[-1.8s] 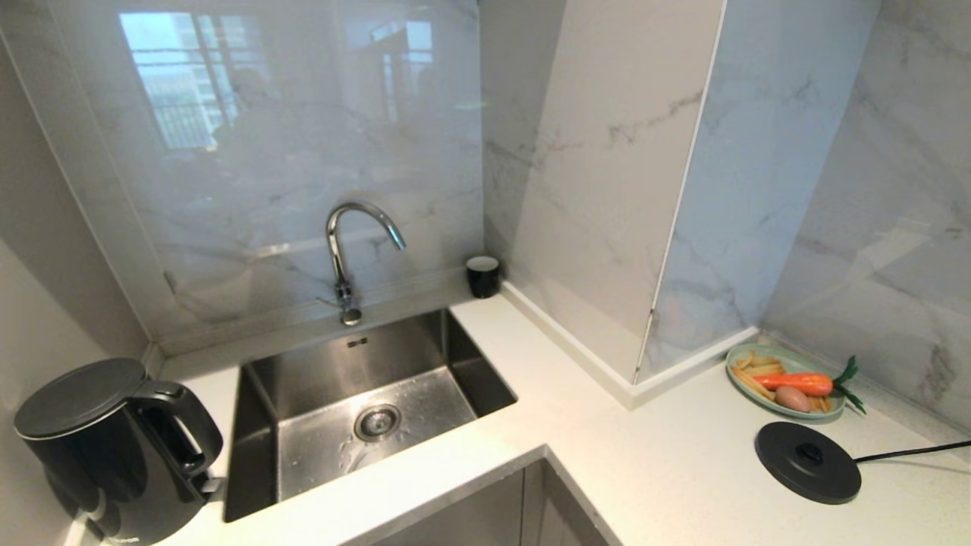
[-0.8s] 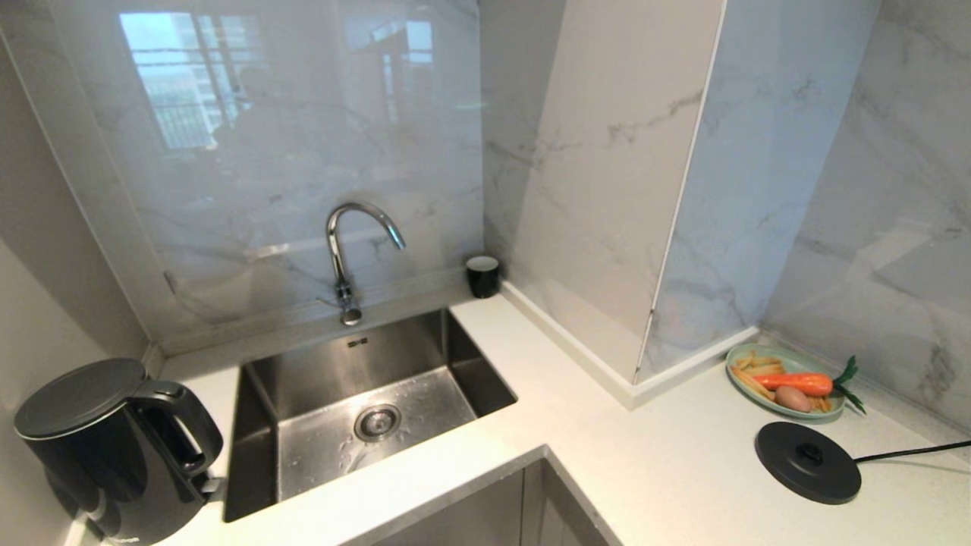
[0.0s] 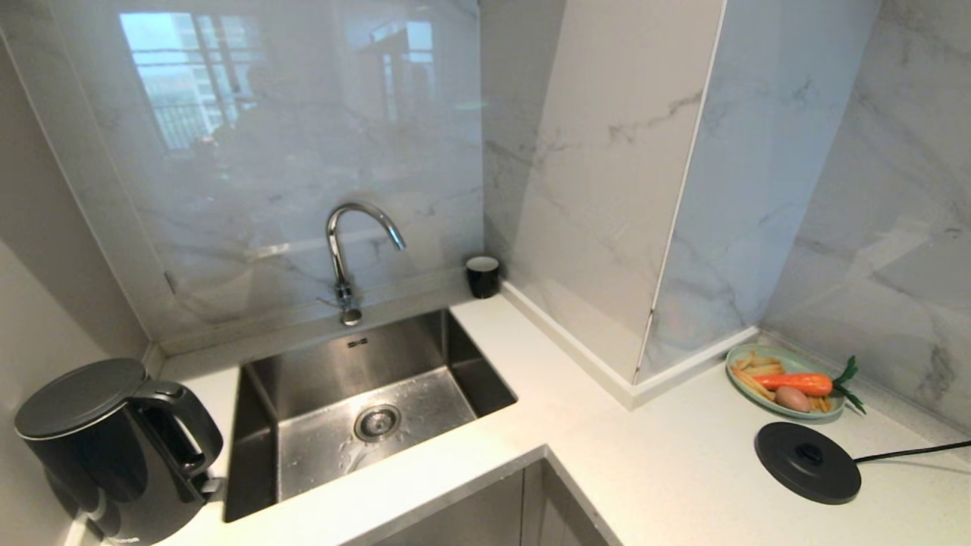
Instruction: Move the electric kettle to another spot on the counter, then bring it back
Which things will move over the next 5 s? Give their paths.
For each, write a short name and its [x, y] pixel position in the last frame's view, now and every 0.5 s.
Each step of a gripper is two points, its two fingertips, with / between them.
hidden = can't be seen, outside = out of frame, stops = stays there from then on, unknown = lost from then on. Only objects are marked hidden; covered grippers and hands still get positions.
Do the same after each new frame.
robot's left gripper: outside [64, 514]/[68, 515] [159, 472]/[162, 471] [189, 473]/[210, 467] [176, 474]/[237, 453] [181, 468]/[251, 444] [182, 456]/[257, 433] [188, 421]/[261, 400] [179, 404]/[252, 383] stops

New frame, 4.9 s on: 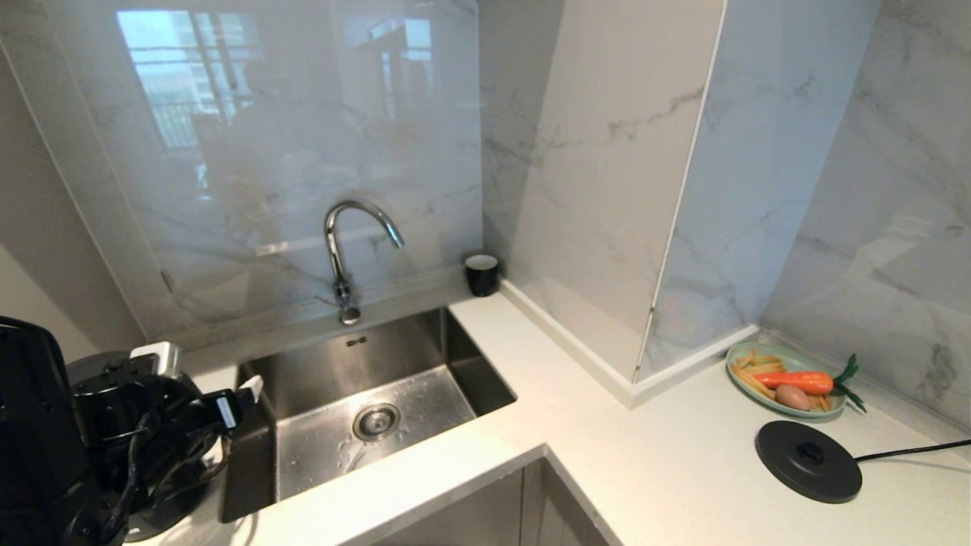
black electric kettle: [123, 446] [123, 446] [126, 445] [135, 442] [140, 430] [135, 408] [147, 396] stops
robot's left gripper: [179, 398]/[252, 378] [187, 400]/[259, 381] [211, 399]/[237, 392] [217, 389]/[233, 385] [212, 366]/[228, 364] [220, 346]/[237, 344] [233, 337]/[250, 336] stops

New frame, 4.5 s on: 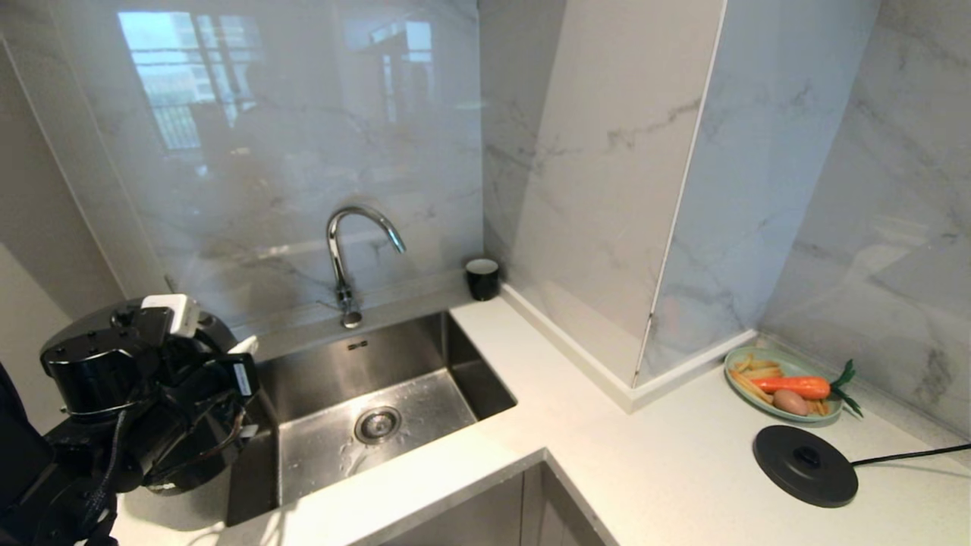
black electric kettle: [149, 396] [148, 396] [147, 396] [147, 397] [148, 397] [153, 404] [173, 432] [190, 427] [190, 423] [214, 408] [250, 392]
robot's left gripper: [232, 338]/[249, 337] [232, 337]/[249, 336] [231, 338]/[248, 336] [232, 340]/[249, 338] [232, 340]/[249, 338] [235, 346]/[252, 345] [243, 372]/[261, 371] [257, 378]/[275, 378] [261, 375]/[278, 375] [280, 353]/[296, 352] [313, 328]/[329, 326]

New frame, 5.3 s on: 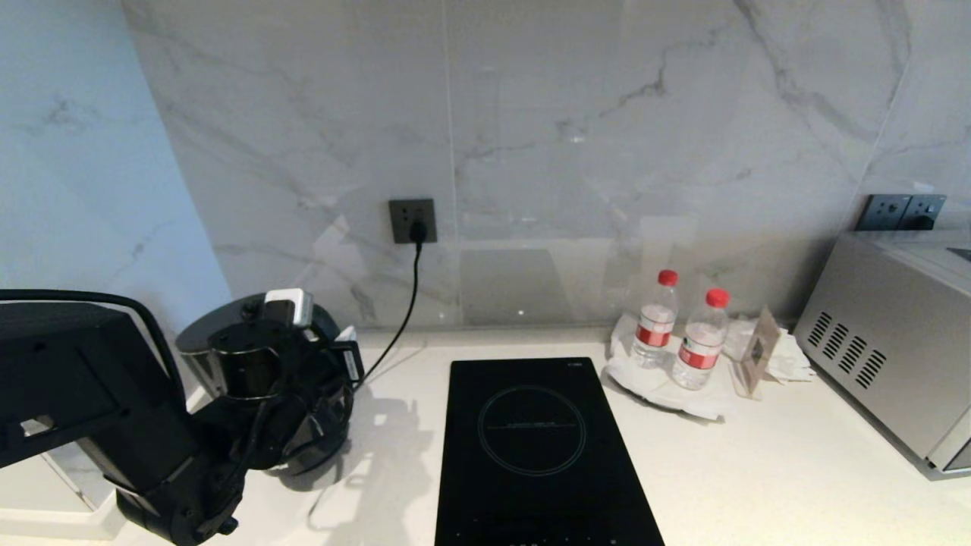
black electric kettle: [270, 385] [293, 381] [290, 383] [284, 386] stops
robot's left gripper: [330, 327]/[346, 325] [344, 323]/[359, 322] [344, 330]/[358, 329] [340, 337]/[353, 335] [324, 339]/[359, 335] [315, 359]/[368, 354] [308, 370]/[368, 366] [308, 373]/[372, 369] [300, 403]/[367, 400] [337, 421]/[405, 423] [363, 411]/[426, 409]

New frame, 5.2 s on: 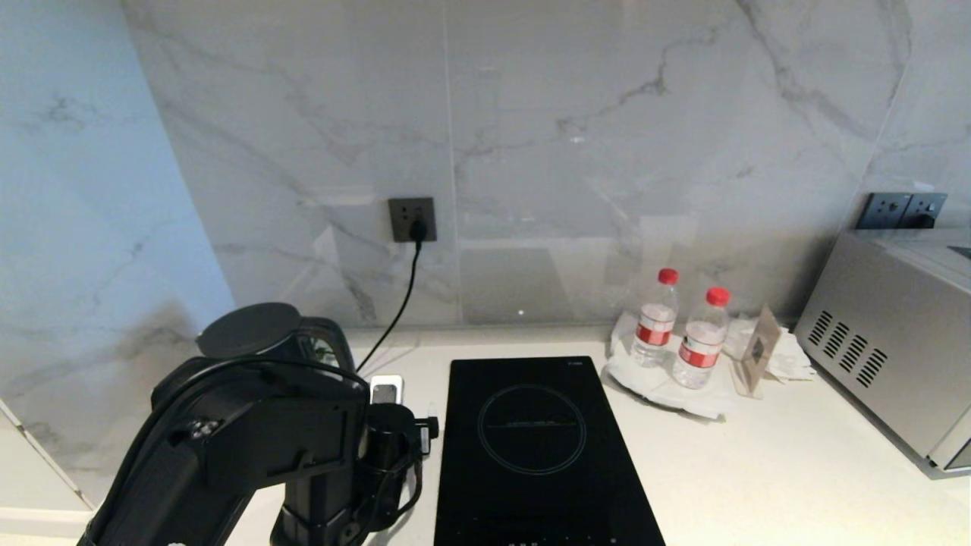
black electric kettle: [278, 387] [278, 387] [278, 387] [278, 387] [278, 387] [278, 387] [278, 387] [278, 387] [276, 386] [263, 377] [246, 370]
robot's left gripper: [367, 406]/[429, 402] [368, 408]/[428, 398] [367, 398]/[425, 387] [356, 403]/[415, 390] [354, 406]/[412, 395] [352, 411]/[411, 401] [354, 414]/[413, 405] [365, 423]/[428, 415] [379, 425]/[445, 427] [377, 426]/[443, 429] [375, 416]/[441, 417]

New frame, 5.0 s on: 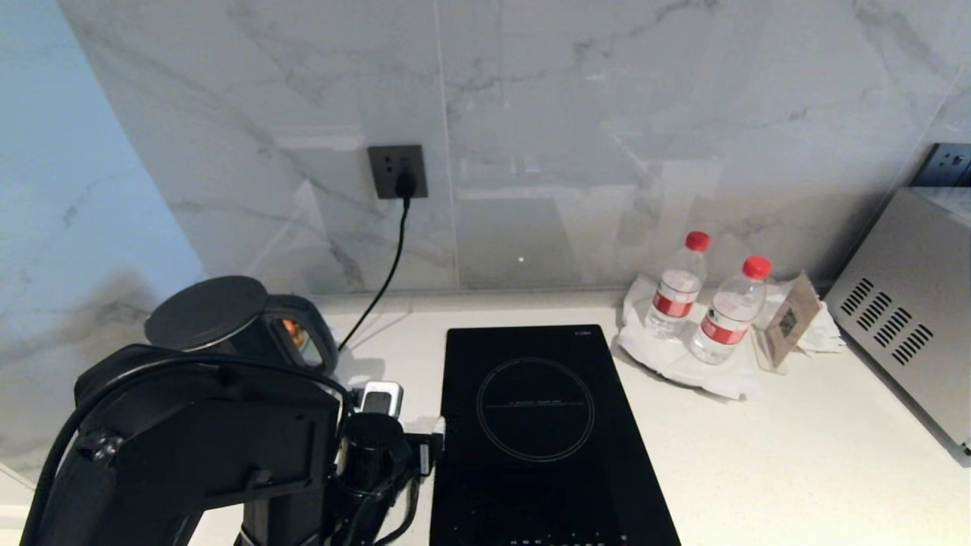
robot's left gripper: [375, 416]/[441, 417] [360, 392]/[426, 388] [343, 382]/[408, 374] [329, 383]/[393, 373] [330, 390]/[394, 382] [330, 394]/[392, 386] [329, 399]/[391, 391] [328, 397]/[391, 388] [325, 387]/[389, 377] [317, 390]/[380, 379] [316, 399]/[379, 388]

